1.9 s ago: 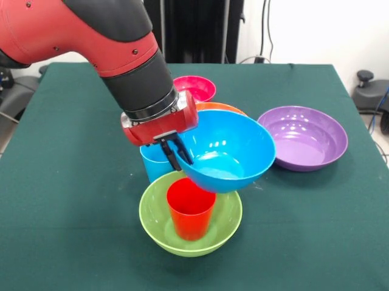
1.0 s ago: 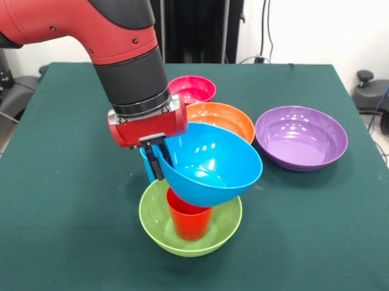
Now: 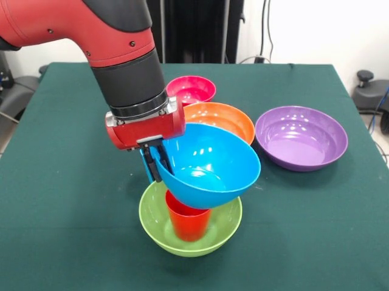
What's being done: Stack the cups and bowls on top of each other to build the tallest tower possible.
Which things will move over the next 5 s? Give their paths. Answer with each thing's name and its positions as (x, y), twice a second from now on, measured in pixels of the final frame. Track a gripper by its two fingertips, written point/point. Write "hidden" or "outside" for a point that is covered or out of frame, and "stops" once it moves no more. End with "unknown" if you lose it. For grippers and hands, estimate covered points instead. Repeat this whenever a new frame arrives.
blue bowl: (207, 165) (201, 164) (191, 160) (181, 157) (179, 156) (177, 156) (168, 162) (192, 178) (216, 206) (210, 206) (205, 206)
red cup: (189, 211) (190, 210) (188, 206) (194, 202) (195, 201) (195, 201) (194, 200) (196, 201) hidden hidden hidden
gripper: (166, 179)/(166, 179) (164, 180)/(164, 180) (160, 179)/(134, 184) (150, 181)/(125, 186) (151, 182)/(125, 186) (149, 182)/(123, 187) (160, 200)/(132, 205) (190, 224)/(159, 230) (198, 235)/(166, 241) (191, 236)/(160, 241) (185, 235)/(155, 240)

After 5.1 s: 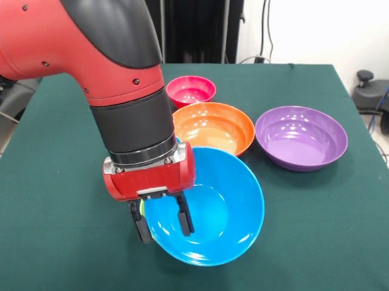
blue bowl: (204, 206) (209, 204) (233, 185) (247, 177) (259, 176) (255, 175) (242, 166) (229, 164) (233, 163) (241, 157) (254, 142)
red cup: hidden hidden (201, 202) (201, 206) (190, 212) (187, 213) (185, 214) (175, 213) (177, 212) (184, 213) (187, 213)
green bowl: (191, 213) (192, 213) (193, 213) (197, 222) (198, 223) (198, 223) (198, 223) (198, 222) (200, 218) (196, 220) (194, 221)
gripper: (185, 235)/(154, 240) (190, 230)/(159, 235) (219, 191)/(189, 198) (234, 182)/(206, 190) (232, 177)/(205, 184) (212, 169)/(185, 176) (196, 168)/(178, 172) (184, 171)/(184, 171) (188, 172)/(188, 172) (195, 167)/(195, 167) (208, 149)/(208, 149)

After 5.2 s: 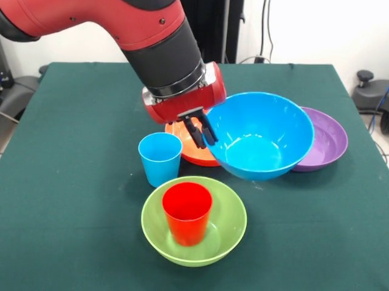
blue bowl: (258, 136) (250, 129) (202, 139) (172, 159) (159, 173) (160, 176) (160, 176) (163, 177) (172, 177) (182, 177) (180, 188)
gripper: (211, 145)/(211, 145) (200, 139)/(200, 139) (150, 145)/(150, 145) (106, 164)/(106, 164) (105, 176)/(105, 176) (106, 178)/(106, 178) (106, 178)/(106, 178) (109, 178)/(109, 178) (119, 179)/(119, 179) (130, 180)/(130, 180) (132, 180)/(131, 181)

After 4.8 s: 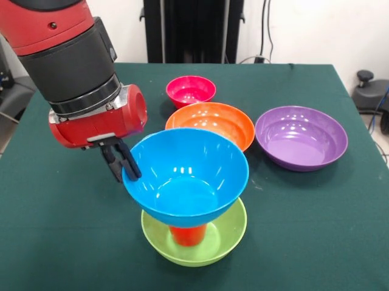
blue bowl: (185, 177) (173, 205) (170, 216) (172, 216) (173, 216) (173, 216) (173, 216) (173, 216) (159, 210) (164, 227) (164, 227)
green bowl: (194, 221) (194, 221) (194, 221) (194, 221) (194, 221) (194, 221) (194, 221) (194, 221) (194, 221) (184, 216) (183, 216)
gripper: (131, 181)/(131, 181) (148, 176)/(119, 182) (152, 171)/(122, 178) (147, 173)/(137, 175) (143, 174)/(143, 174) (159, 172)/(129, 179) (148, 180)/(118, 187) (137, 204)/(108, 209) (139, 226)/(118, 228) (123, 237)/(123, 237) (123, 237)/(122, 237)

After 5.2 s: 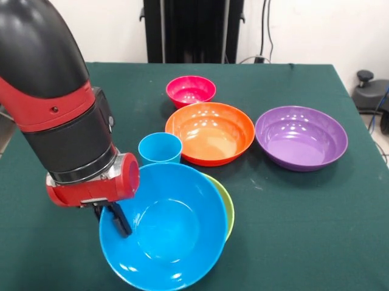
blue bowl: (163, 227) (165, 208) (159, 177) (155, 182) (164, 196) (184, 202) (215, 175) (234, 153) (257, 147) (254, 134) (227, 118)
gripper: (122, 237)/(122, 237) (117, 223)/(117, 223) (106, 197)/(106, 197) (88, 194)/(88, 194) (91, 215)/(91, 215) (117, 218)/(117, 218) (155, 194)/(155, 194) (181, 176)/(181, 176) (214, 171)/(214, 171) (212, 158)/(212, 158) (178, 140)/(178, 140)

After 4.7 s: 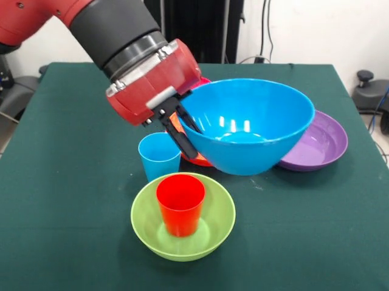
blue bowl: (245, 126) (216, 113) (215, 119) (211, 129) (201, 131) (186, 131) (174, 139) (181, 149) (185, 149) (185, 149) (184, 152)
gripper: (198, 148)/(198, 148) (174, 138)/(174, 138) (174, 144)/(174, 144) (170, 154)/(170, 154) (159, 154)/(159, 154) (140, 155)/(140, 155) (125, 166)/(125, 166) (135, 176)/(135, 176) (137, 176)/(137, 176) (137, 176)/(137, 176) (136, 179)/(136, 179)

